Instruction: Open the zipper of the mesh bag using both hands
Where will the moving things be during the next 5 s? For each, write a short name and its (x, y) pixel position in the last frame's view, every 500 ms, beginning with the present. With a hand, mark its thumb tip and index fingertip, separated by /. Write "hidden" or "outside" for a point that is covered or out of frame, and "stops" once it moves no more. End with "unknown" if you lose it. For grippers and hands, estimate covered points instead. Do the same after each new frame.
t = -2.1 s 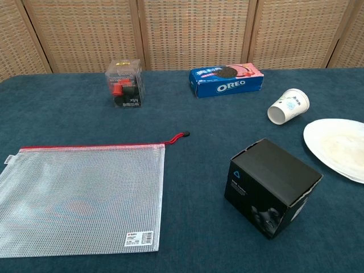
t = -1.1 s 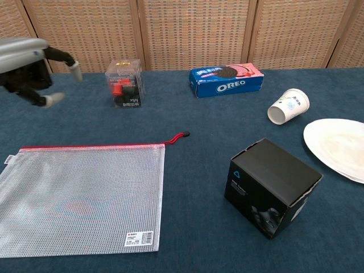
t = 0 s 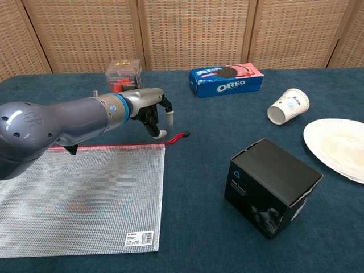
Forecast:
mesh bag with red zipper: (78, 200) (78, 200) (79, 200) (79, 201) (80, 201) (80, 201) (80, 201) (80, 201) (80, 201) (88, 195) (111, 175)
left robot hand: (166, 133)/(171, 125) (173, 136)/(176, 130) (175, 138)/(178, 133) (178, 140)/(181, 136) (182, 139)/(185, 136) (185, 143)/(187, 139) (186, 145)/(187, 141) (186, 142)/(187, 139) (184, 132)/(186, 129) (177, 102)/(180, 99) (179, 62)/(181, 59)

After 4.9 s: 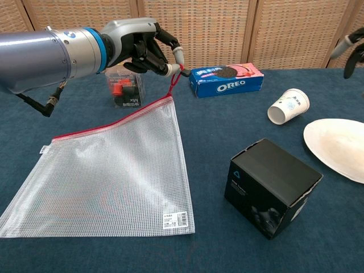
mesh bag with red zipper: (106, 179) (125, 165) (128, 165) (129, 167) (134, 164) (142, 157) (146, 149) (156, 139) (168, 127) (173, 109) (176, 96)
left robot hand: (179, 68)/(181, 64) (181, 46)/(183, 43) (183, 49)/(186, 46) (189, 50)/(192, 47) (189, 50)/(191, 47) (186, 51)/(189, 48) (177, 52)/(180, 48) (165, 55)/(168, 51) (151, 60)/(153, 55) (120, 60)/(122, 56) (87, 60)/(90, 55)
right robot hand: (362, 96)/(332, 57) (266, 100)/(251, 79) (205, 105)/(202, 95) (187, 100)/(190, 90) (185, 93)/(189, 85) (191, 86)/(194, 80) (194, 75)/(197, 69) (196, 59)/(200, 53) (199, 41)/(202, 35) (212, 22)/(216, 17) (229, 14)/(232, 8)

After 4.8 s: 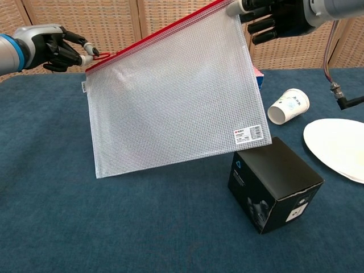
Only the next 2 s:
mesh bag with red zipper: (175, 94) (176, 98) (166, 119) (151, 147) (151, 147)
left robot hand: (92, 59)/(94, 55) (80, 62)/(83, 56) (67, 61)/(67, 36) (57, 57)/(53, 5) outside
right robot hand: (227, 11)/(231, 6) (231, 20)/(234, 12) (244, 30)/(248, 10) (259, 39)/(266, 1) outside

